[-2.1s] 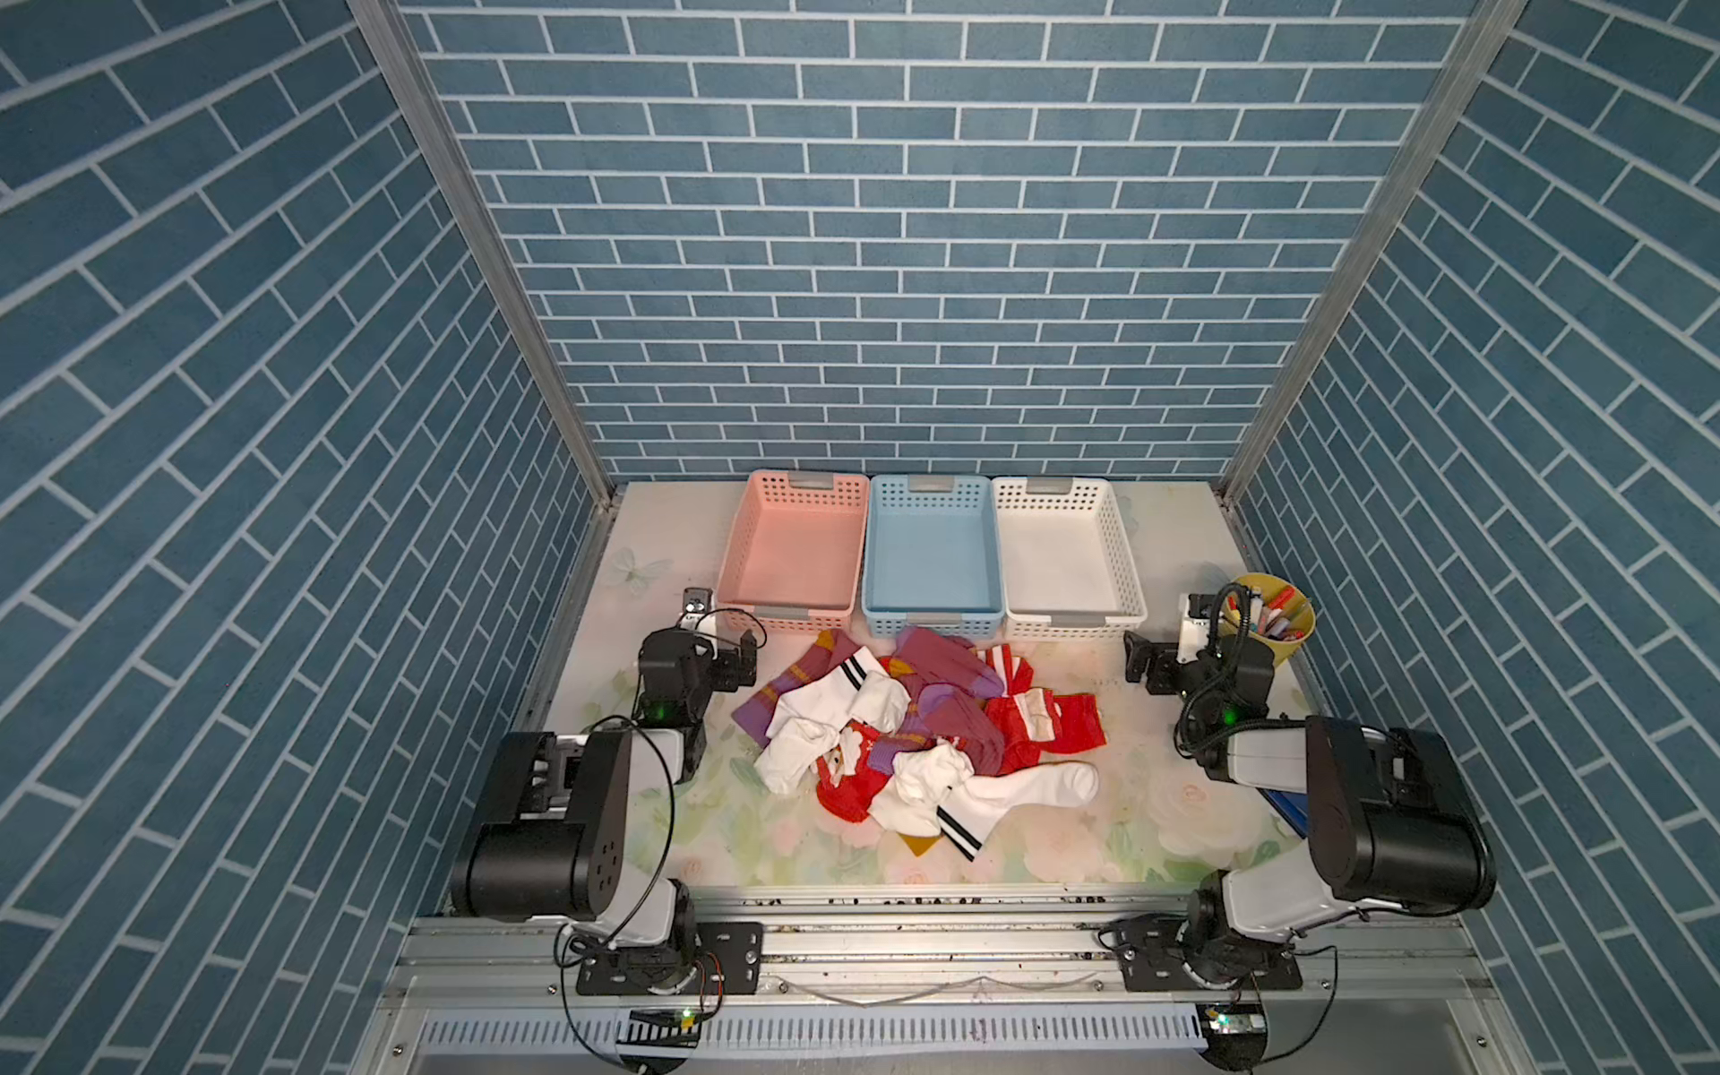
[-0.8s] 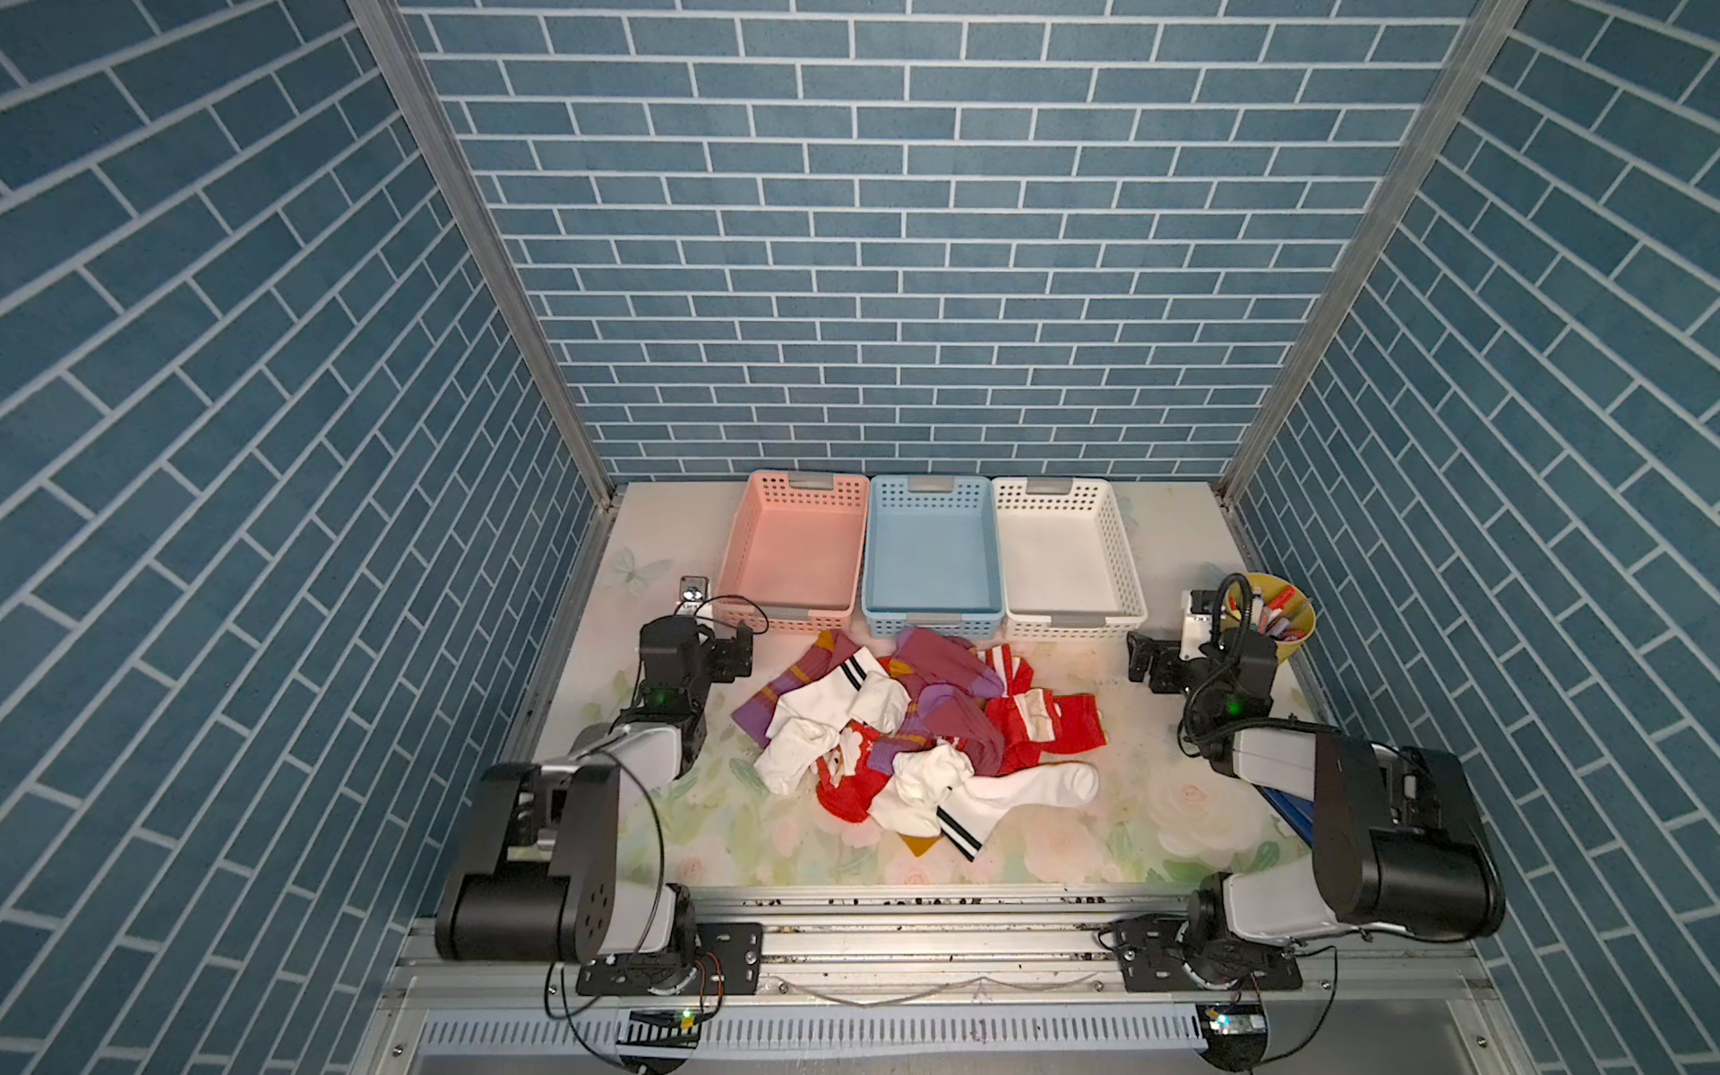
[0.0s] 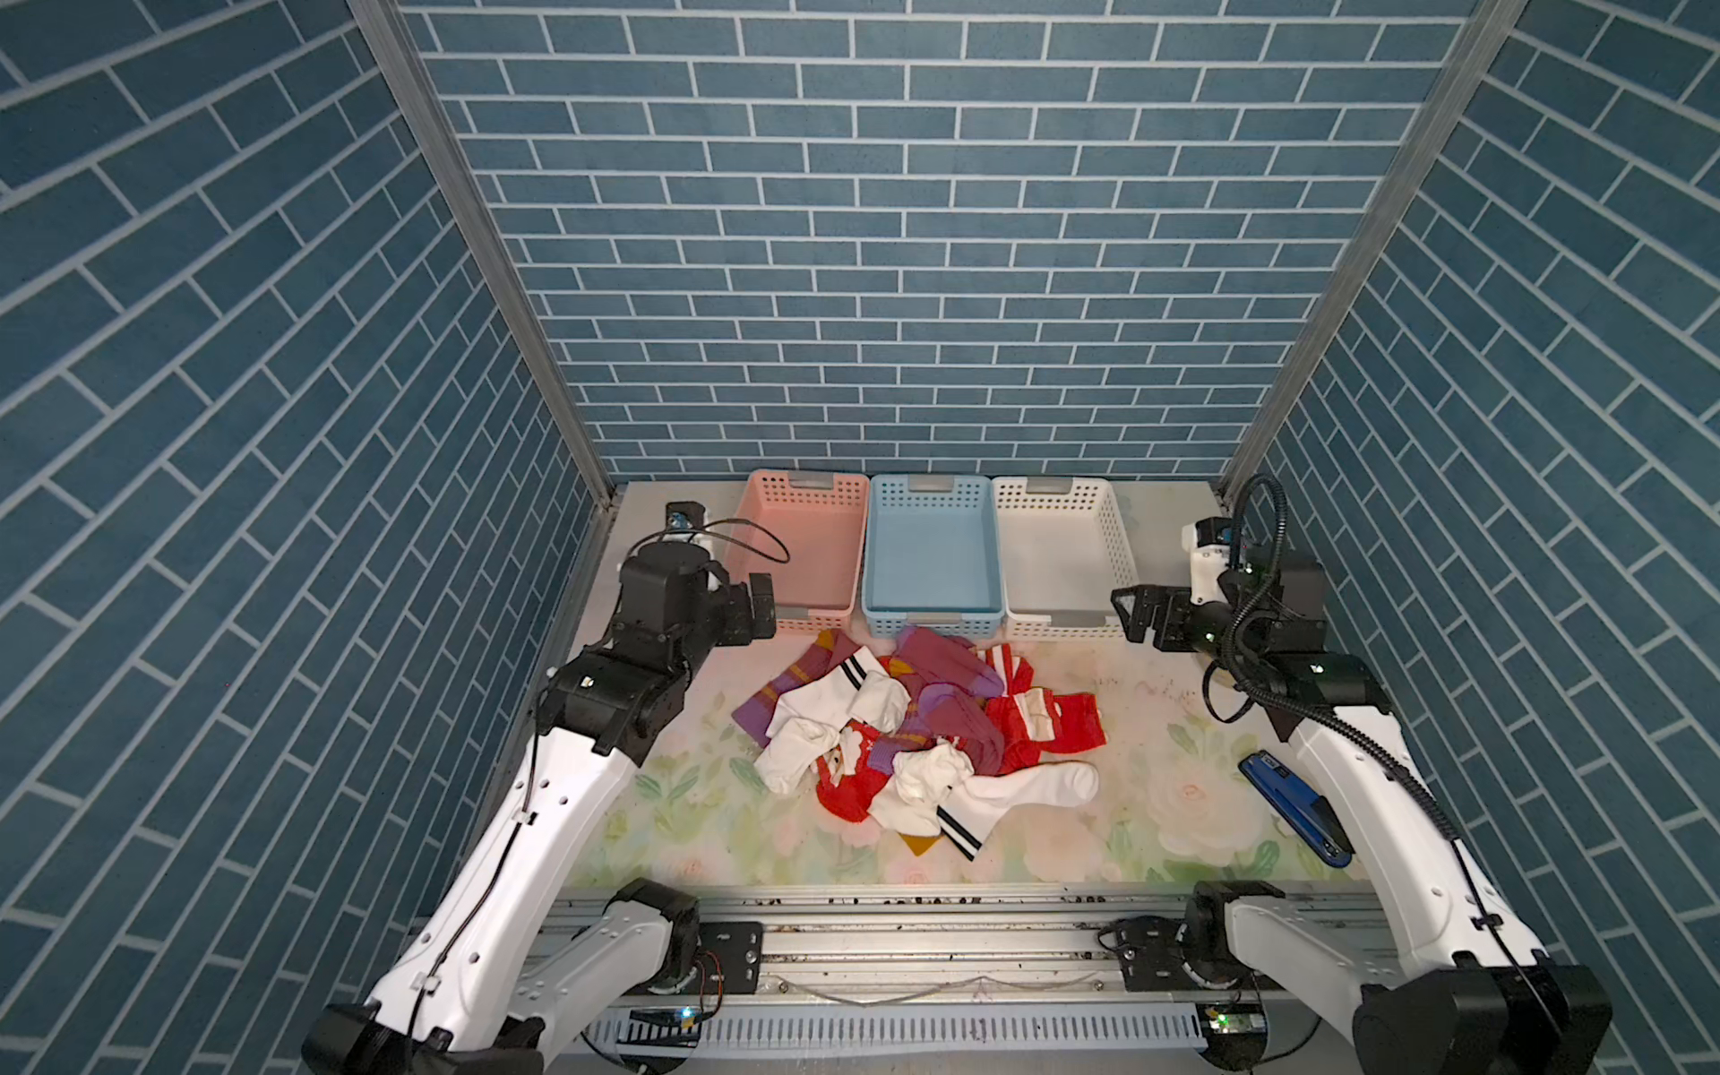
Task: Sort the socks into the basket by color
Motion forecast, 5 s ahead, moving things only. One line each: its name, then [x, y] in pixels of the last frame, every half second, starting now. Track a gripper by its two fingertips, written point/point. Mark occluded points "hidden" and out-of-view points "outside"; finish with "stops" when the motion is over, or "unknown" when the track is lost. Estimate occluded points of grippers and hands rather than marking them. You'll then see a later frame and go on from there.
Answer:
white sock with black stripes: [822, 696] [822, 696] [822, 696] [822, 696] hidden hidden [849, 671] [869, 661] [894, 693] [900, 723] [900, 723]
purple sock with yellow stripes: [793, 683] [793, 683] [793, 683] hidden hidden hidden hidden [805, 688] [836, 696] [865, 696] [865, 696]
left gripper: [744, 642]/[774, 637] [798, 683]/[828, 677] [814, 718]/[838, 712] [826, 722]/[853, 714] [836, 709]/[863, 699] [848, 702]/[857, 698] [852, 681]/[860, 679] [866, 667]/[874, 664] [895, 695]/[906, 687] [900, 709]/[923, 695] [879, 715]/[903, 703]
right gripper: [1126, 637]/[1158, 648] [1067, 664]/[1096, 675] [1027, 680]/[1051, 696] [1024, 680]/[1048, 696] [1027, 680]/[1048, 696] [1032, 682]/[1053, 697] [1037, 686]/[1058, 700] [1041, 689]/[1062, 703] [1041, 691]/[1062, 708] [1023, 694]/[1043, 711] [973, 696]/[995, 715]

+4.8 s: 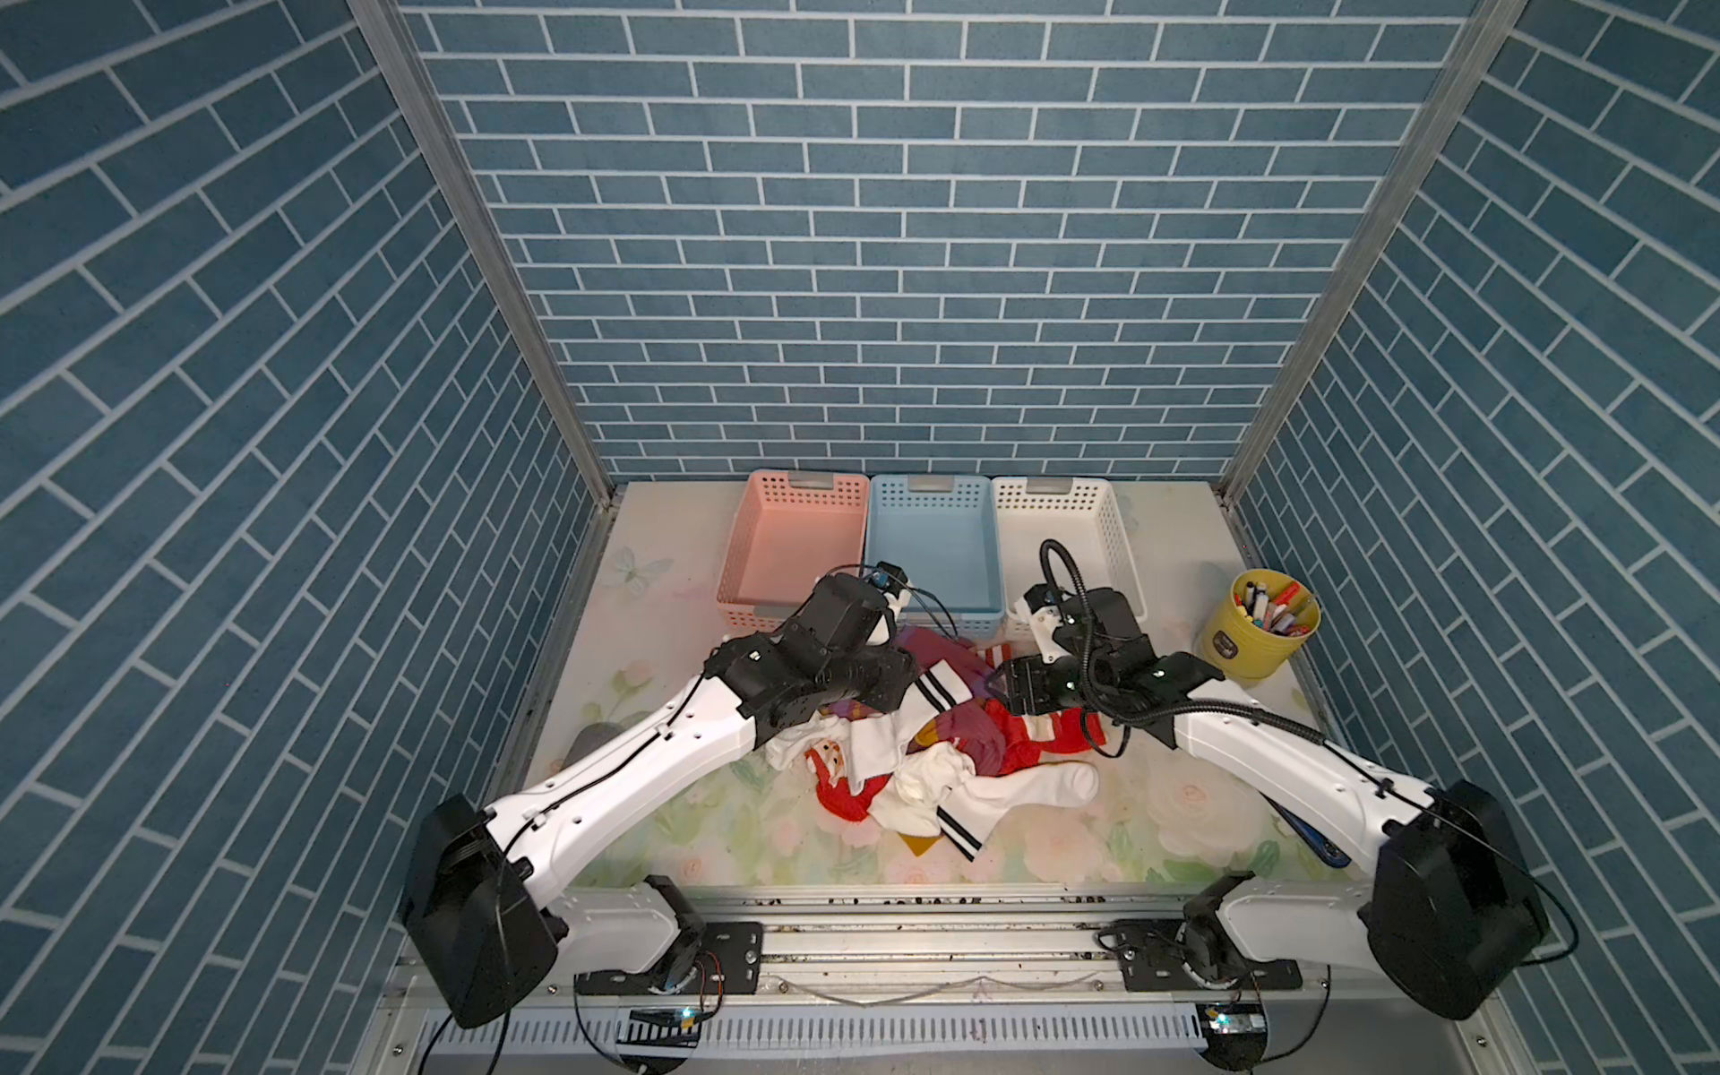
white sock with black stripes: [900, 723] [900, 723] [900, 720] [908, 682] [959, 593] [995, 561] [1019, 570] [1043, 578] stops
left gripper: [884, 712]/[908, 699] [873, 718]/[898, 707] [871, 723]/[892, 709] [866, 725]/[887, 712] [862, 728]/[883, 712] [860, 731]/[881, 715] [860, 735]/[881, 719] [860, 739]/[881, 723] [898, 767]/[920, 749] [966, 818]/[990, 797] [1027, 836]/[1051, 814]
right gripper: [994, 696]/[1016, 715] [949, 696]/[970, 715] [951, 696]/[959, 704] [954, 633]/[962, 641] [986, 552]/[994, 560] [1015, 519]/[1026, 527] [1041, 520]/[1056, 527] [1067, 521]/[1086, 527] [1077, 557]/[1096, 567] [1098, 591]/[1117, 602] [1142, 613]/[1161, 626]

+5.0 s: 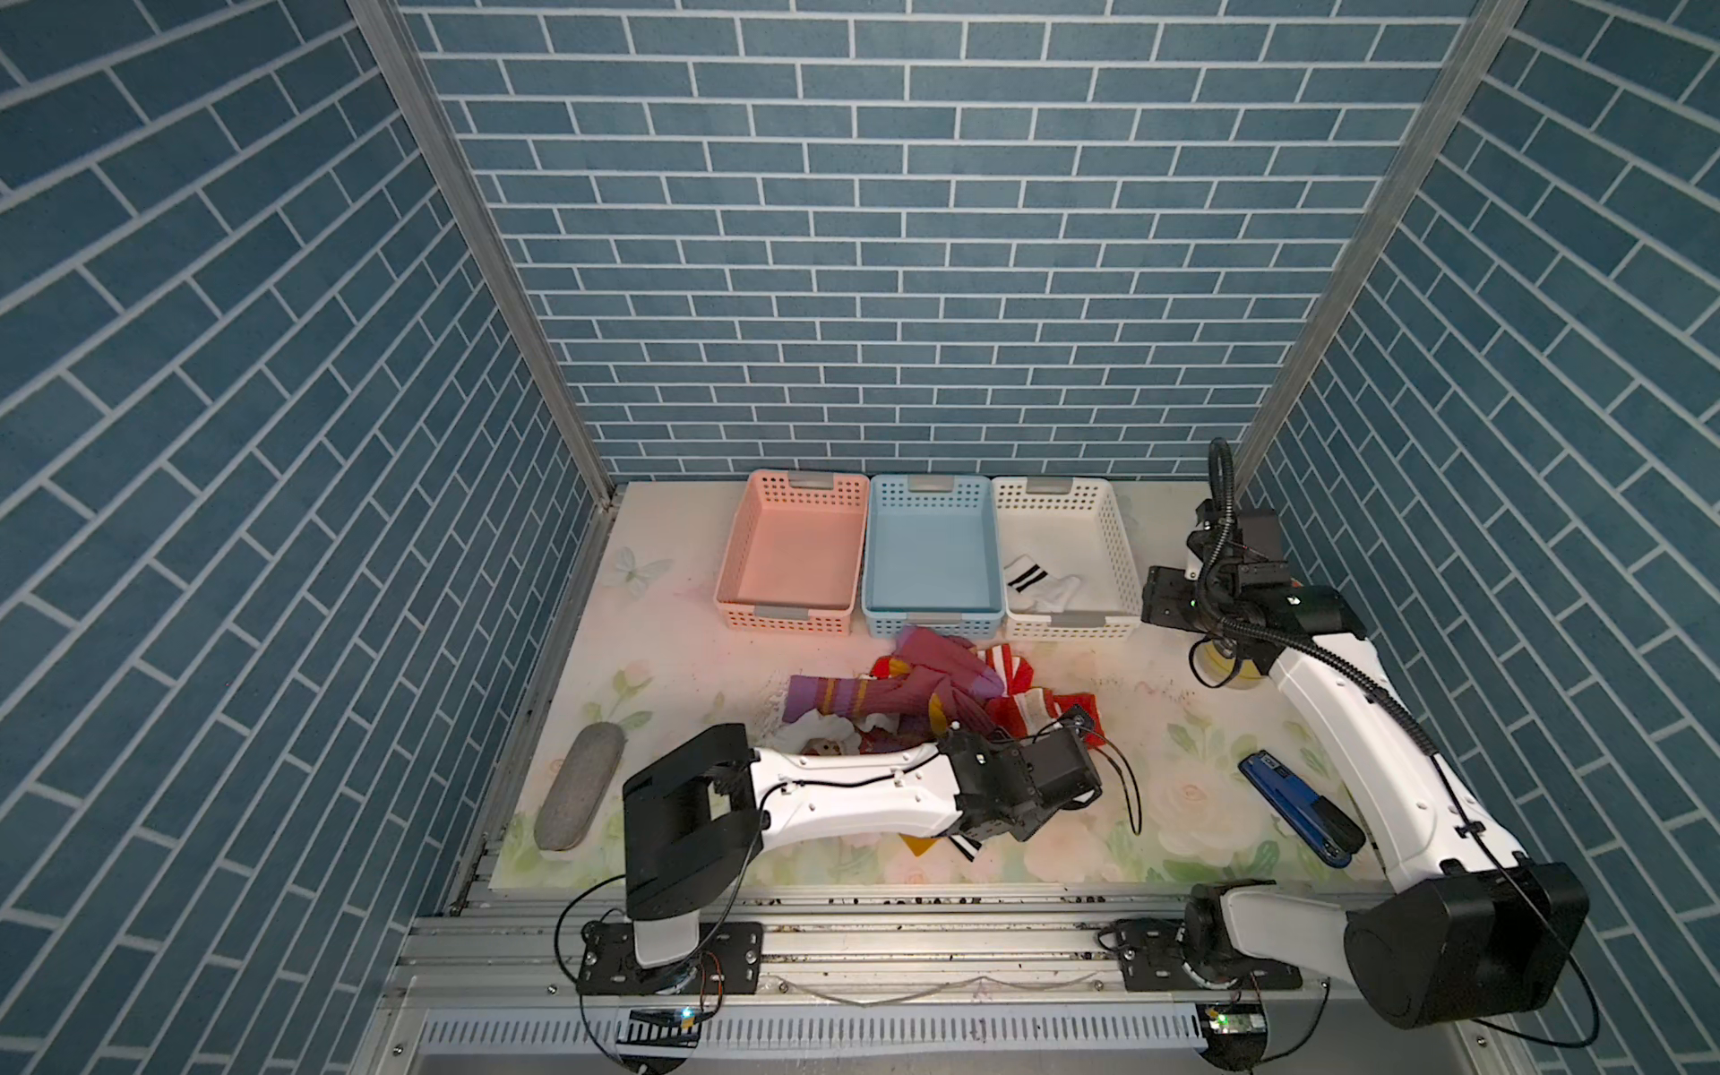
white sock with black stripes: [1013, 798] [1013, 798] [1013, 798] [1008, 801] [1024, 736] [1040, 672] [1056, 607] [1056, 565] [1056, 557] [1056, 572] [1056, 572]
left gripper: [1027, 836]/[1051, 814] [1035, 844]/[1064, 822] [1037, 847]/[1064, 828] [1037, 836]/[1051, 828] [1044, 765]/[1056, 757] [1050, 694]/[1062, 686] [1056, 623]/[1067, 615] [1054, 577]/[1065, 569] [1048, 562]/[1063, 552] [1040, 567]/[1062, 554] [963, 606]/[986, 597]
right gripper: [1142, 613]/[1161, 626] [1164, 621]/[1182, 634] [1161, 629]/[1180, 642] [1166, 632]/[1185, 648] [1164, 640]/[1183, 656] [1161, 648]/[1180, 664] [1158, 656]/[1177, 672] [1156, 656]/[1175, 672] [1154, 656]/[1172, 672] [1150, 656]/[1169, 672] [1110, 661]/[1130, 677]

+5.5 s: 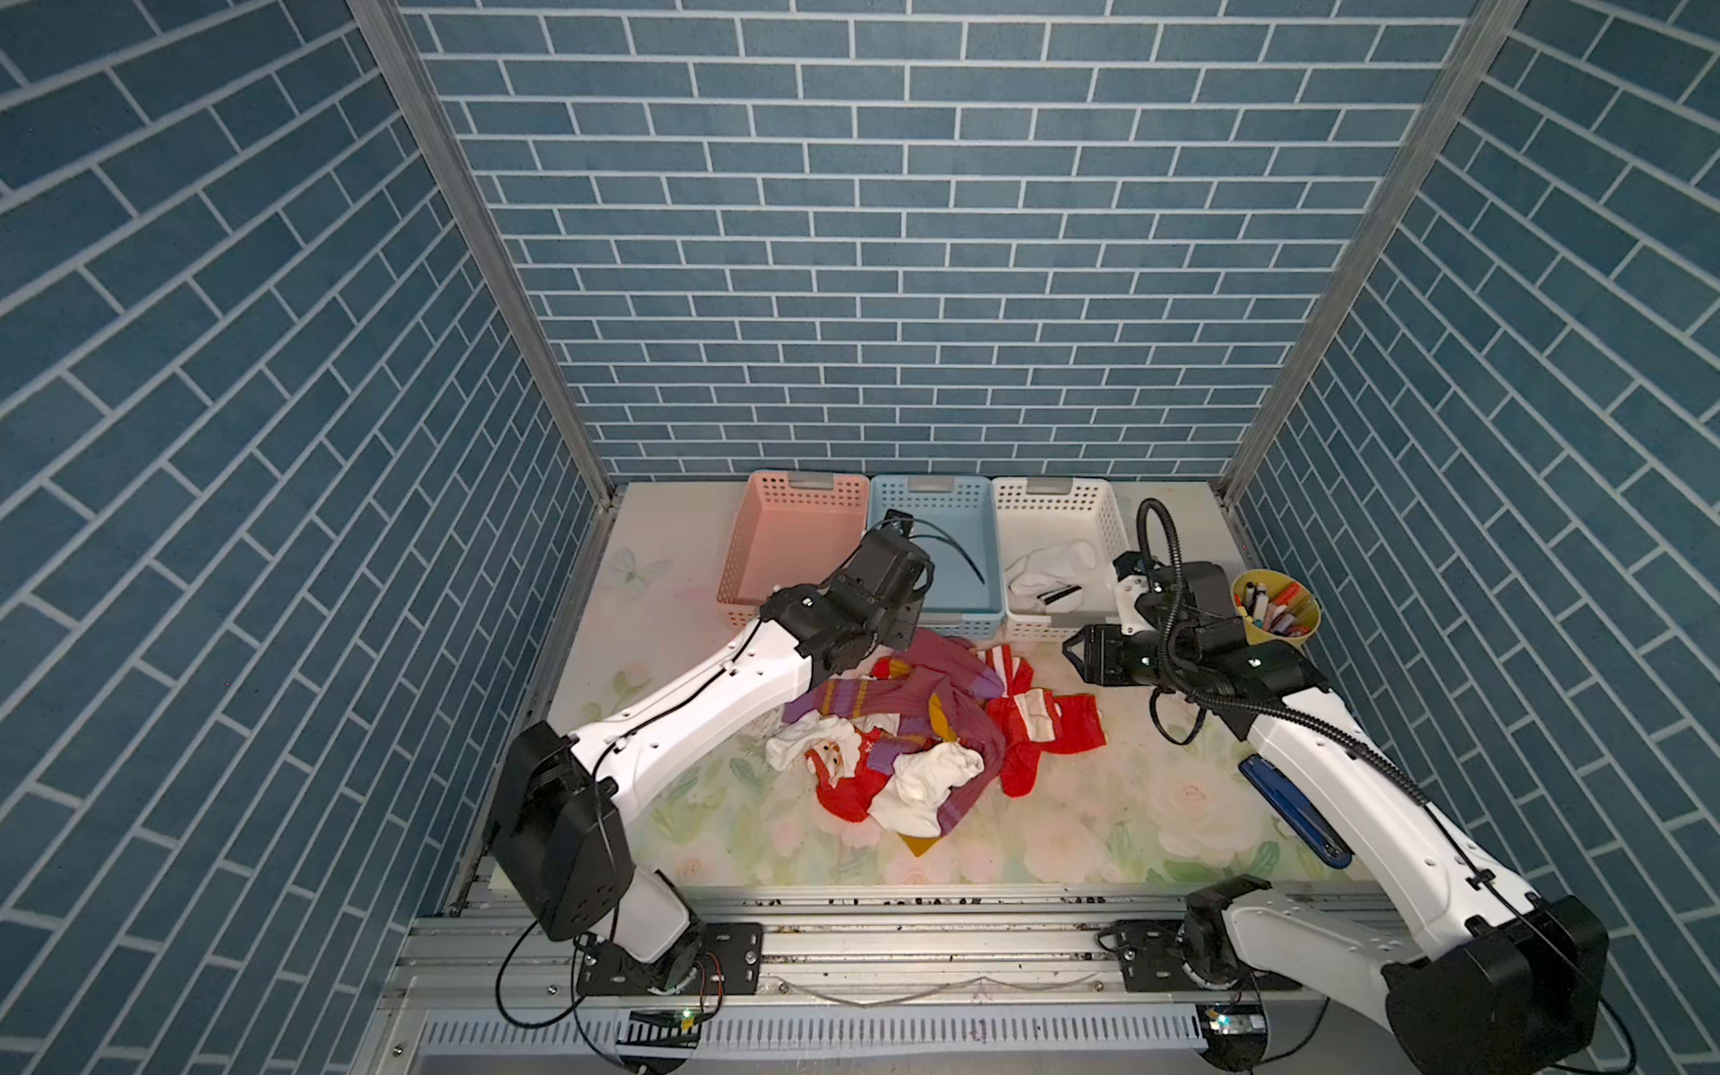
purple sock with yellow stripes: [865, 696] [865, 696] [865, 696] [865, 696] [865, 696] [865, 696] [876, 682] [915, 641] [927, 585] [938, 533] [942, 542]
left gripper: [887, 645]/[911, 640] [862, 670]/[886, 664] [837, 695]/[861, 689] [821, 710]/[845, 705] [818, 712]/[842, 706] [817, 712]/[841, 707] [815, 712]/[839, 708] [810, 714]/[834, 711] stops
right gripper: [1070, 666]/[1091, 683] [1017, 683]/[1038, 699] [964, 700]/[986, 716] [932, 709]/[953, 725] [930, 707]/[952, 723] [934, 711]/[948, 721] [942, 690]/[950, 697] [953, 621]/[961, 629] [949, 534]/[957, 542] [940, 483]/[948, 491] [933, 492]/[942, 500]

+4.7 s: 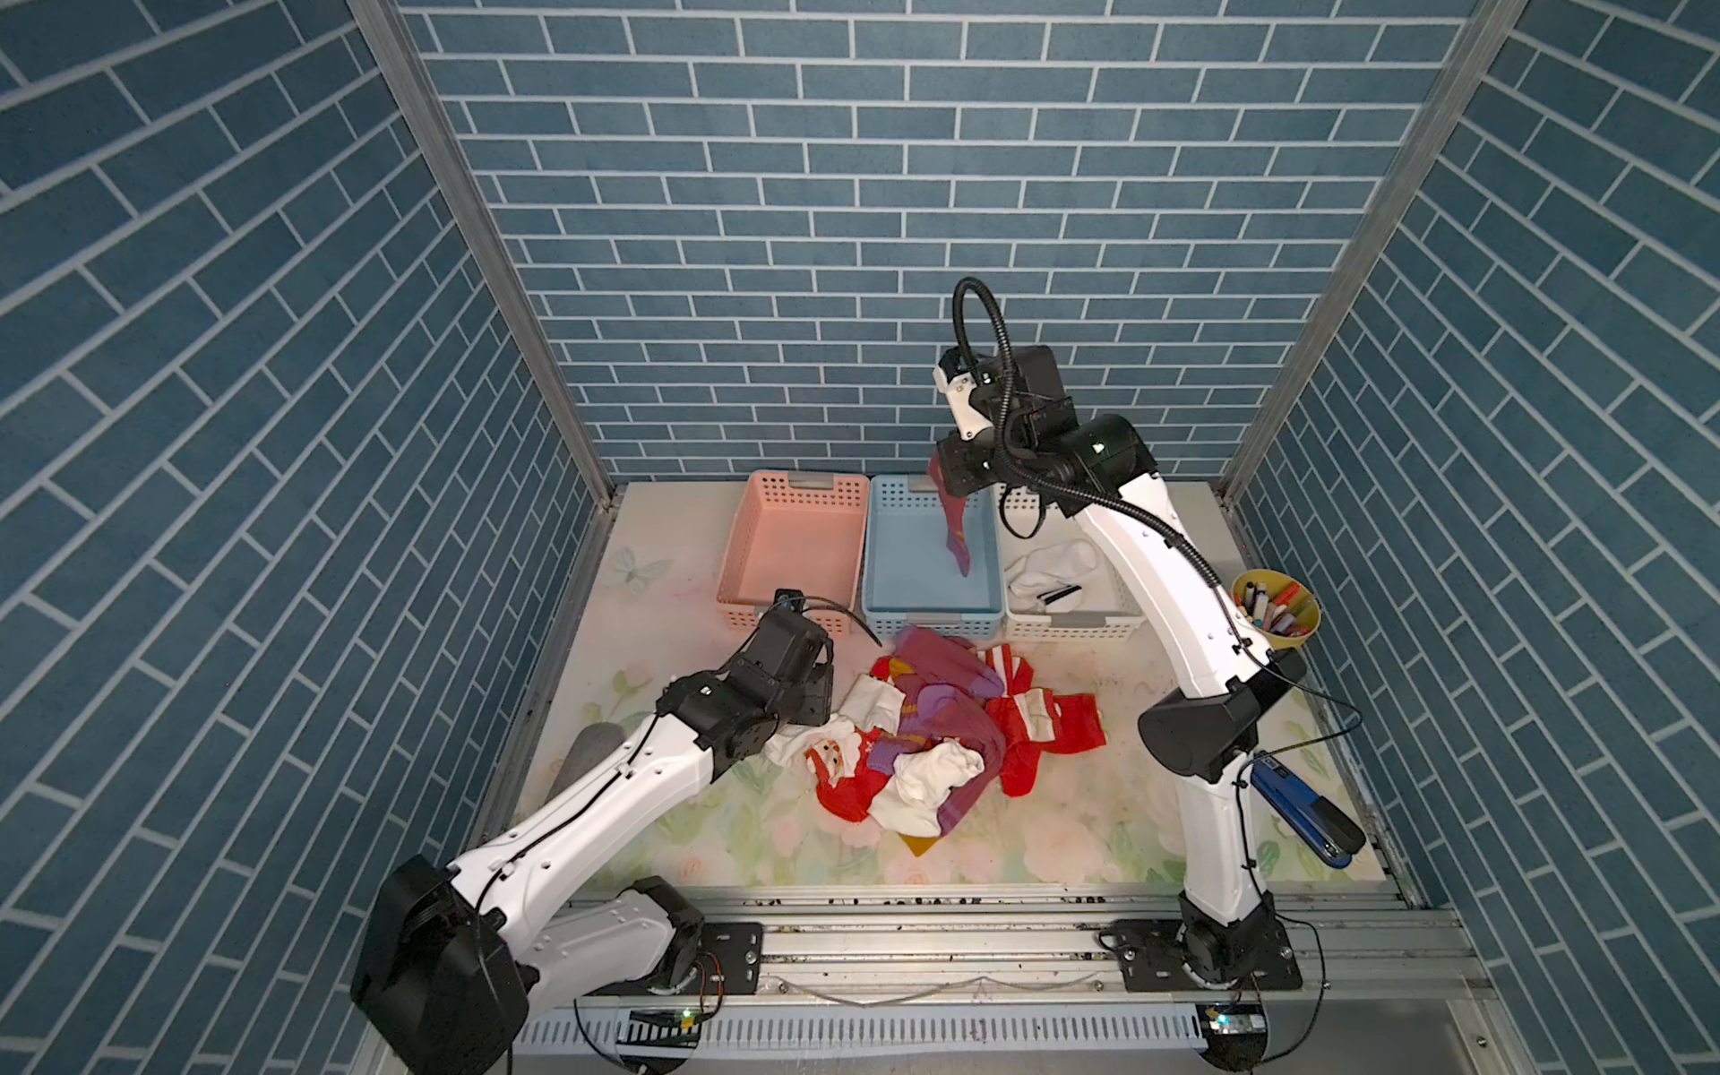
purple sock with yellow stripes: [951, 513] [939, 551] [931, 573] stops
left gripper: [804, 723]/[828, 720] [802, 724]/[826, 721] [799, 725]/[823, 723] [806, 726]/[830, 722] [820, 726]/[844, 720] [876, 731]/[900, 723] [949, 739]/[976, 723] [966, 746]/[991, 730] [979, 748]/[997, 736] [983, 739]/[991, 734] [978, 717]/[986, 711]
right gripper: [938, 473]/[946, 481] [934, 503]/[944, 511] [937, 532]/[950, 537] [953, 564]/[974, 574] [986, 594]/[1008, 607] [1019, 653]/[1040, 666] [1040, 664]/[1059, 677] [1067, 669]/[1086, 681] [1084, 673]/[1103, 684] stops

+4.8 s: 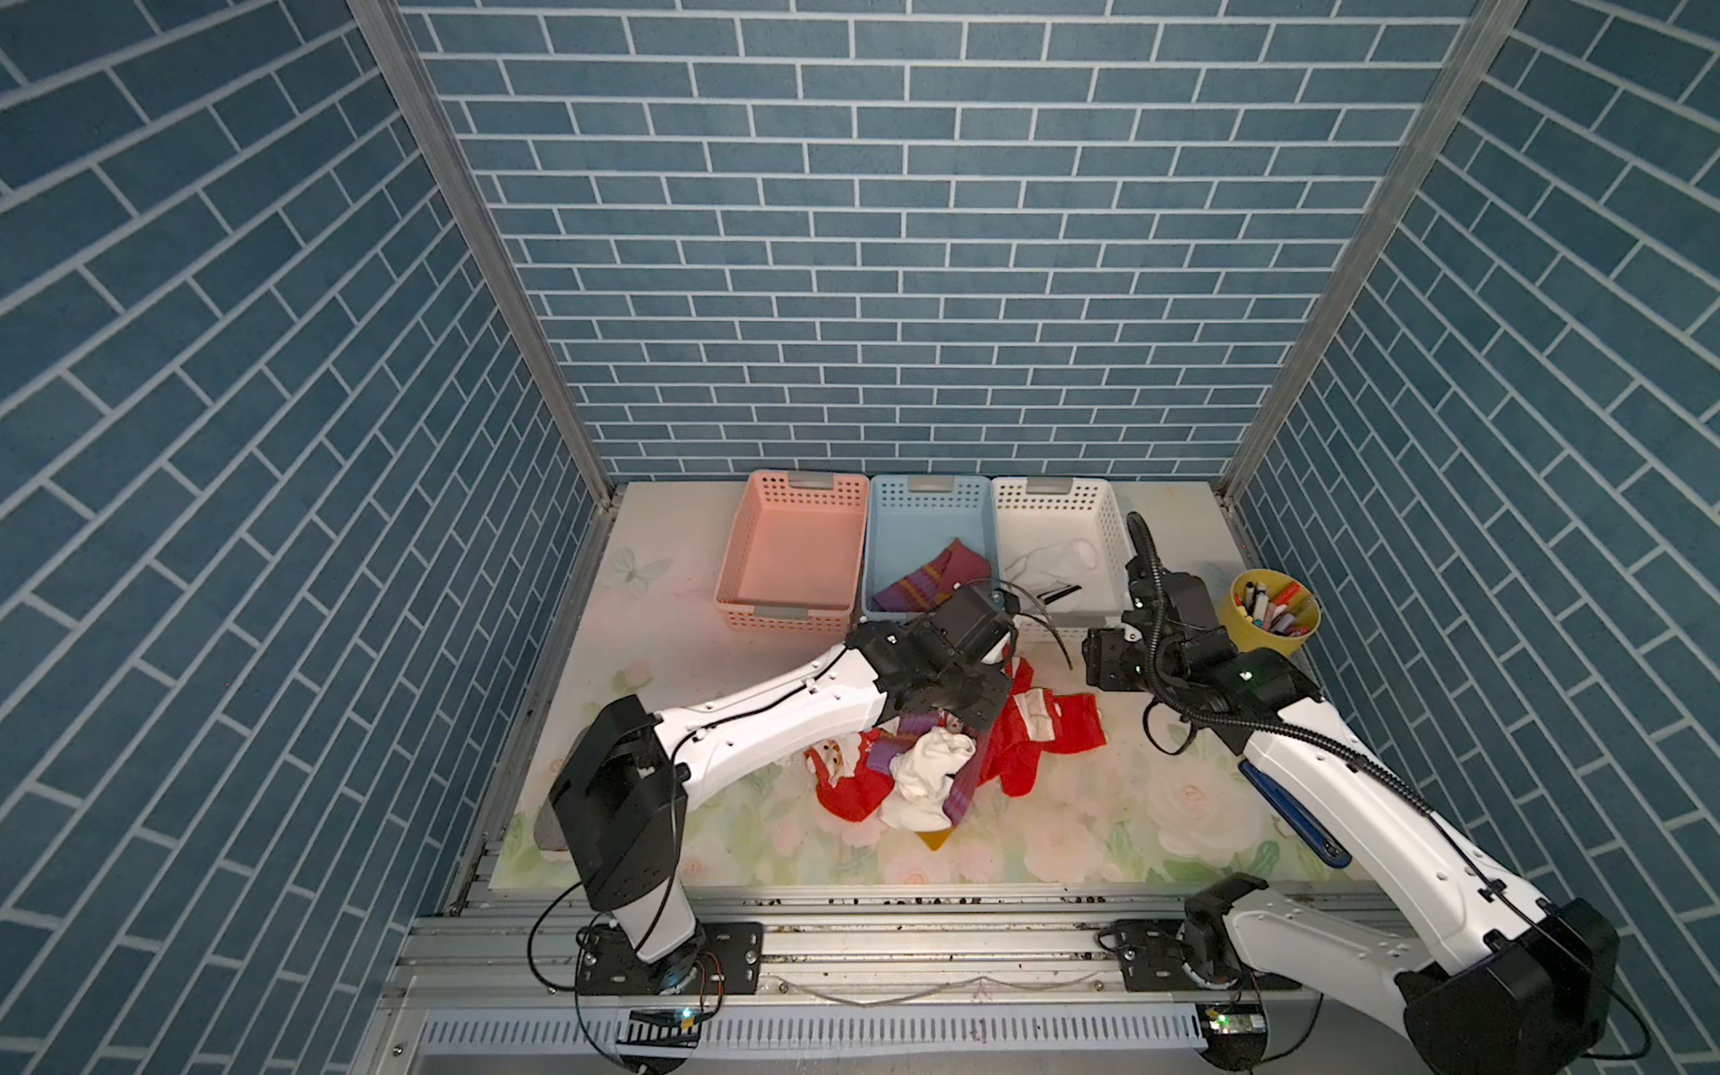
purple sock with yellow stripes: [973, 750] [977, 718] [978, 665] [963, 619] [956, 585] [953, 559] [945, 557] [937, 569] stops
left gripper: [981, 731]/[989, 726] [974, 695]/[982, 690] [960, 653]/[968, 647] [950, 598]/[958, 593] [943, 555]/[951, 552] [939, 526]/[947, 523] [929, 520]/[939, 519] [908, 529]/[929, 529] [866, 582]/[891, 582] [849, 614]/[873, 614] [839, 639]/[863, 639]
right gripper: [1086, 677]/[1105, 691] [1088, 682]/[1107, 695] [1090, 690]/[1109, 704] [1098, 701]/[1116, 714] [1102, 709]/[1121, 723] [1102, 710]/[1121, 726] [1102, 712]/[1121, 728] [1098, 712]/[1119, 728] [1073, 704]/[1094, 720] [1032, 698]/[1053, 714] [989, 694]/[1008, 710]

